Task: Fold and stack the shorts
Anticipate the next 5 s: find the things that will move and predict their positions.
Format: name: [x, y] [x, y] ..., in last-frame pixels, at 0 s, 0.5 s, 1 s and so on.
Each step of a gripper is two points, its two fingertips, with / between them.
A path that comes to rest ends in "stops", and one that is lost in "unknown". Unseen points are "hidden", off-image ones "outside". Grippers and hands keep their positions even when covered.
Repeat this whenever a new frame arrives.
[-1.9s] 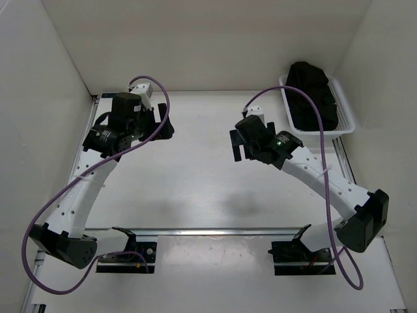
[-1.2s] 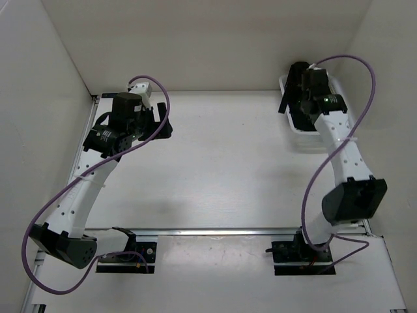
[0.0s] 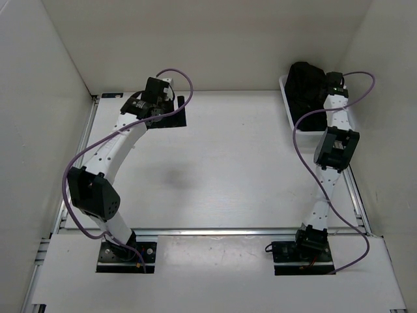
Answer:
black shorts: [311, 98] [310, 92] [270, 116] [206, 178] [194, 188] [197, 172] [220, 104] [220, 129] [220, 137] [220, 136] [220, 125]
robot's left gripper: [164, 125]/[185, 124] [160, 123]/[181, 120] [128, 119]/[151, 112] [136, 143]/[149, 138] [159, 200]/[173, 193] [170, 168]/[170, 168] [168, 90]/[168, 90] [159, 169]/[172, 161] [148, 172]/[161, 161] [160, 160]/[160, 160] [157, 131]/[157, 131]
robot's right gripper: [312, 112]/[312, 112] [333, 45]/[333, 45] [230, 85]/[233, 85] [236, 149]/[257, 147] [210, 228]/[227, 216] [225, 184]/[225, 184] [266, 97]/[267, 97] [258, 181]/[277, 183] [250, 179]/[262, 191] [245, 181]/[245, 182] [255, 140]/[255, 140]

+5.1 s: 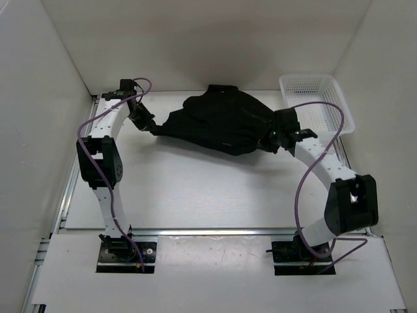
black shorts: [220, 121] [230, 140] [230, 138] [230, 138] [230, 137] [228, 136] [229, 137] [229, 137] [230, 137] [230, 130] [235, 119]
robot's left gripper: [156, 130]/[156, 130] [172, 139]/[174, 138] [155, 144]/[160, 141] [166, 151]/[168, 149] [166, 144]/[166, 144] [162, 145]/[172, 140] [171, 155]/[171, 155] [163, 155]/[172, 151] [170, 155]/[170, 155] [172, 129]/[172, 129] [164, 112]/[164, 112]
robot's right gripper: [256, 145]/[256, 145] [264, 178]/[264, 178] [267, 172]/[267, 172] [269, 172]/[269, 172] [269, 173]/[269, 173] [269, 164]/[269, 164] [269, 169]/[269, 169] [269, 171]/[269, 171] [269, 172]/[269, 172] [273, 155]/[273, 155] [284, 140]/[284, 140]

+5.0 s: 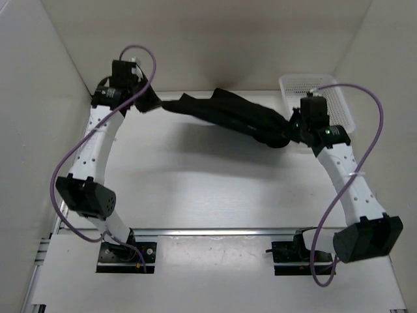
black shorts: [236, 115] [231, 152] [231, 153] [231, 132] [219, 123] [213, 158] [211, 160] [206, 161] [199, 163] stops
robot's left gripper: [164, 104]/[164, 104] [157, 175]/[169, 168] [161, 188]/[175, 180] [176, 145]/[176, 145] [156, 130]/[156, 130] [139, 167]/[154, 155] [161, 138]/[175, 131] [171, 142]/[171, 142] [145, 157]/[145, 157] [145, 121]/[158, 114] [156, 121]/[169, 113]
robot's right gripper: [284, 132]/[284, 132] [271, 189]/[285, 198] [264, 195]/[274, 205] [270, 158]/[270, 158] [263, 138]/[263, 138] [265, 177]/[282, 183] [266, 148]/[275, 153] [252, 156]/[261, 159] [239, 154]/[251, 154] [242, 130]/[258, 131] [245, 121]/[261, 122]

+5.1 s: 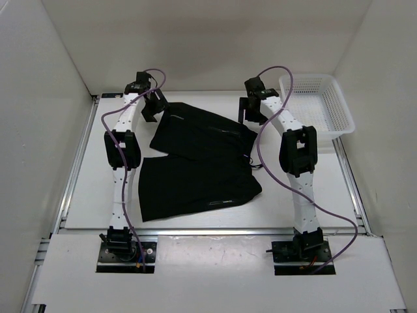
black shorts: [197, 164] [197, 164] [197, 164] [197, 164] [197, 164] [199, 162] [202, 158] [211, 164] [212, 150] [214, 143] [216, 142]
robot's left gripper: [157, 121]/[170, 112] [152, 126]/[165, 117] [137, 194]/[151, 183] [143, 218]/[157, 203] [148, 217]/[150, 214] [148, 204]/[148, 204] [143, 191]/[143, 191] [147, 179]/[147, 179] [162, 120]/[162, 120] [166, 116]/[179, 104] [156, 144]/[172, 133]
robot's right gripper: [243, 124]/[259, 124] [247, 129]/[261, 130] [254, 178]/[269, 182] [250, 190]/[265, 197] [248, 191]/[262, 199] [246, 195]/[251, 198] [253, 194]/[253, 194] [266, 200]/[266, 200] [268, 160]/[268, 160] [262, 129]/[277, 136] [265, 146]/[283, 154]

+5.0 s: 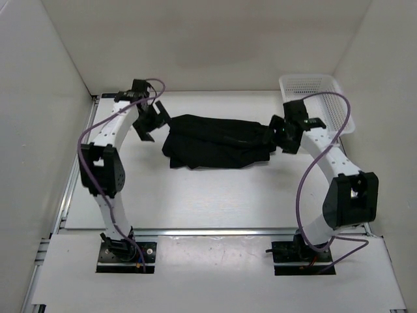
black shorts: [216, 142] [217, 141] [216, 146] [210, 163] [210, 183] [210, 182] [214, 181] [215, 179] [217, 177] [217, 177] [215, 173]
robot's left gripper: [155, 140]/[172, 129] [168, 167]/[184, 158] [175, 157]/[175, 157] [159, 182]/[159, 182] [147, 178]/[165, 169] [154, 169]/[171, 162] [165, 158]/[165, 158] [167, 140]/[167, 140] [161, 163]/[175, 159] [171, 161]/[171, 161] [164, 138]/[174, 133]
robot's right gripper: [265, 143]/[282, 150] [257, 156]/[274, 166] [259, 156]/[259, 156] [263, 185]/[263, 185] [261, 187]/[278, 194] [256, 179]/[270, 185] [265, 171]/[265, 171] [265, 159]/[265, 159] [265, 159]/[265, 159] [265, 159]/[265, 159] [256, 146]/[271, 152]

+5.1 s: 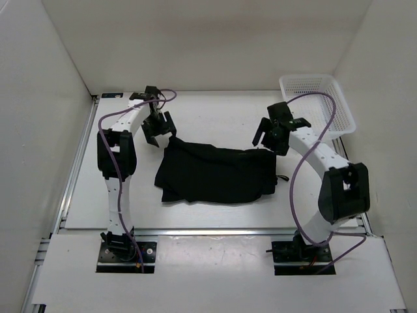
robot's left gripper: [160, 146]/[175, 139] [177, 149]/[177, 149] [185, 153]/[185, 153] [174, 145]/[181, 143] [147, 152]/[159, 147] [148, 155]/[160, 150] [143, 159]/[153, 154] [145, 166]/[155, 161] [150, 172]/[159, 168] stops
robot's right gripper: [256, 145]/[273, 152] [262, 155]/[262, 155] [246, 159]/[246, 159] [246, 143]/[257, 146] [272, 170]/[289, 181] [265, 171]/[275, 180] [266, 174]/[266, 174] [269, 155]/[269, 155] [263, 152]/[263, 152] [272, 168]/[292, 178] [267, 180]/[279, 197]

